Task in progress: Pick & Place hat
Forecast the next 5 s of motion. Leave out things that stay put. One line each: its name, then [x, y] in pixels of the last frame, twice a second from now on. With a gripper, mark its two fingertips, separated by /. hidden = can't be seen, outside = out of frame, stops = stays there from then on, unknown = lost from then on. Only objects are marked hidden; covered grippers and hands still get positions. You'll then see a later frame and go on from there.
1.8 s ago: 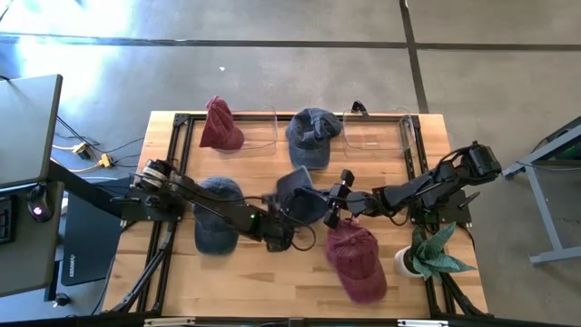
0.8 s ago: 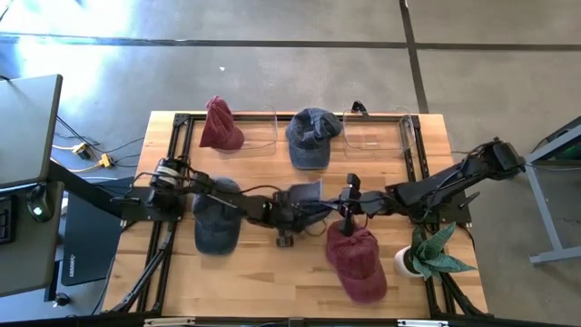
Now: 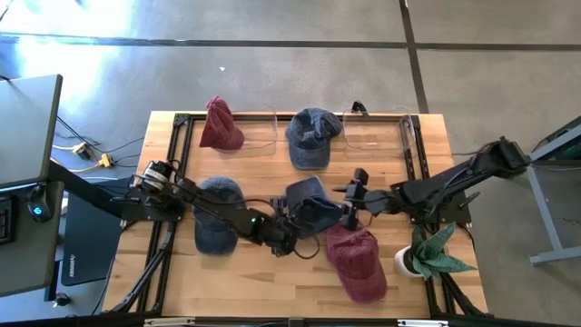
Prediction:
blue denim cap: [311, 207] [310, 207] [309, 207] [310, 203] [344, 155] [370, 129] [384, 124] [395, 122] [393, 128] stops
robot's left gripper: [293, 220]/[293, 220] [278, 202]/[278, 202] [272, 228]/[272, 228] [273, 231]/[273, 231] stops
robot's right gripper: [330, 203]/[332, 192] [322, 234]/[320, 222] [322, 236]/[318, 224] [321, 218]/[320, 217] [350, 148]/[350, 147] [399, 114]/[400, 114] [407, 109]/[407, 109] [394, 108]/[395, 108] [402, 112]/[404, 111] [400, 122]/[409, 118] [378, 127]/[388, 119]

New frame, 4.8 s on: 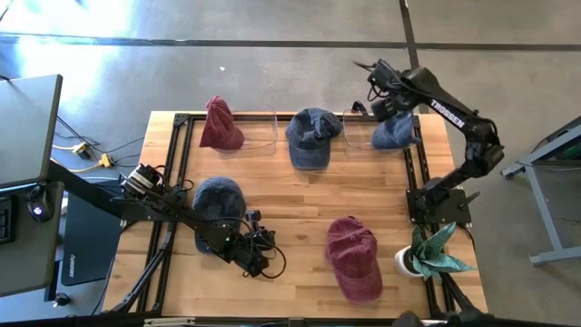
maroon cap: [354, 258] [354, 259] [354, 259] [348, 252] [330, 228] [312, 204] [297, 198] [298, 216] [299, 218] stops
robot's left gripper: [275, 232]/[275, 232] [272, 232]/[272, 232] [273, 239]/[273, 239] [272, 238]/[272, 238] [263, 236]/[263, 236] [263, 234]/[263, 234] [262, 237]/[262, 237] [265, 234]/[265, 234] [301, 227]/[301, 227] [303, 235]/[303, 235] [307, 229]/[307, 229]
robot's right gripper: [397, 108]/[409, 102] [354, 193]/[359, 183] [340, 226]/[342, 215] [337, 218]/[337, 218] [320, 197]/[320, 196] [318, 179]/[318, 178] [307, 224]/[307, 224] [317, 251]/[315, 243] [331, 285]/[325, 272] [332, 286]/[327, 274] [337, 289]/[331, 275]

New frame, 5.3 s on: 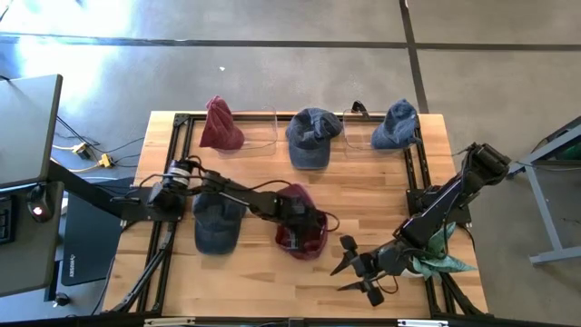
maroon cap: [300, 223] [298, 227] [297, 227] [299, 225] [301, 215] [302, 213] [303, 210] [309, 219] [306, 210] [310, 203] [311, 204]
robot's left gripper: [304, 230]/[304, 230] [293, 219]/[293, 219] [260, 202]/[260, 202] [264, 204]/[264, 204] [290, 219]/[290, 219] [299, 206]/[299, 206] [300, 191]/[300, 191] [306, 216]/[306, 216] [300, 199]/[300, 199] [275, 188]/[276, 190] [283, 184]/[288, 199]
robot's right gripper: [339, 291]/[332, 277] [338, 288]/[332, 274] [316, 219]/[322, 209] [302, 204]/[308, 197] [300, 183]/[301, 182] [300, 191]/[301, 190] [304, 192]/[305, 191] [305, 190]/[306, 189] [311, 182]/[311, 181] [313, 176]/[313, 176] [312, 177]/[313, 177]

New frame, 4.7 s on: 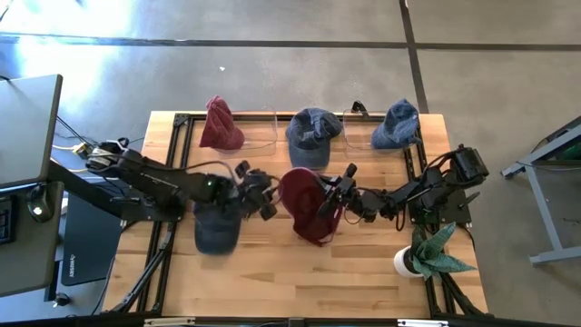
maroon cap: [310, 204] [312, 204] [313, 200] [311, 187] [308, 181] [309, 189] [307, 196] [304, 204] [305, 244] [307, 234] [308, 213]
robot's left gripper: [273, 178]/[278, 186] [285, 183]/[290, 197] [288, 189]/[288, 190] [284, 182]/[284, 182] [282, 176]/[282, 176] [287, 189]/[287, 189] [290, 202]/[290, 202] [279, 190]/[279, 190] [283, 222]/[283, 222] [289, 203]/[289, 204] [288, 163]/[291, 168]
robot's right gripper: [313, 177]/[313, 176] [312, 177]/[313, 177] [310, 184]/[312, 181] [321, 197]/[325, 189] [305, 200]/[306, 199] [310, 181]/[310, 181] [296, 191]/[296, 191] [296, 205]/[296, 205] [326, 270]/[326, 270] [333, 251]/[333, 251] [320, 253]/[320, 246]

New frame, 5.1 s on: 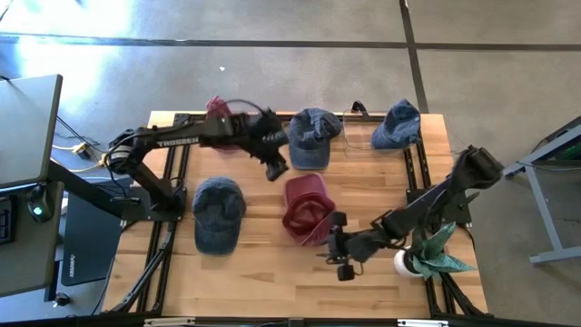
maroon cap: [309, 209] [308, 209] [310, 211] [316, 215] [322, 219] [324, 220] [318, 218] [314, 216] [316, 216] [316, 215] [317, 211]
robot's left gripper: [285, 164]/[288, 170] [274, 221]/[275, 230] [272, 220]/[274, 229] [290, 234]/[289, 244] [291, 240]/[290, 249] [296, 257]/[293, 266] [313, 239]/[312, 247] [288, 226]/[288, 235] [316, 227]/[316, 235] [314, 225]/[314, 233] [309, 218]/[310, 226]
robot's right gripper: [317, 255]/[316, 246] [310, 244]/[307, 232] [315, 243]/[315, 242] [313, 254]/[313, 254] [322, 212]/[322, 211] [326, 208]/[329, 198] [330, 233]/[332, 227] [316, 240]/[317, 235] [339, 240]/[341, 236] [336, 228]/[343, 218] [335, 212]/[336, 211]

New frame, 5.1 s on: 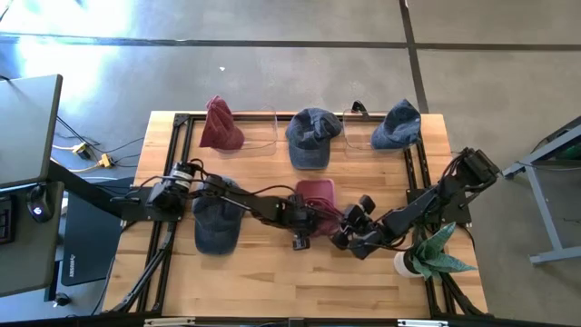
maroon cap: [317, 210] [317, 213] [315, 220] stops
robot's left gripper: [308, 220]/[309, 228] [314, 223]/[315, 231] [319, 232]/[319, 240] [327, 250]/[325, 258] [306, 227]/[305, 236] [303, 221]/[303, 229] [334, 232]/[334, 241] [329, 231]/[329, 240] [305, 227]/[304, 236] [276, 234]/[275, 241] [308, 250]/[304, 258]
robot's right gripper: [334, 213]/[334, 212] [333, 221]/[333, 221] [334, 225]/[334, 224] [332, 226]/[333, 225] [333, 228]/[334, 227] [333, 225]/[334, 225] [329, 230]/[329, 229] [330, 229]/[331, 226] [336, 224]/[341, 213] [337, 261]/[334, 248] [339, 249]/[333, 240]

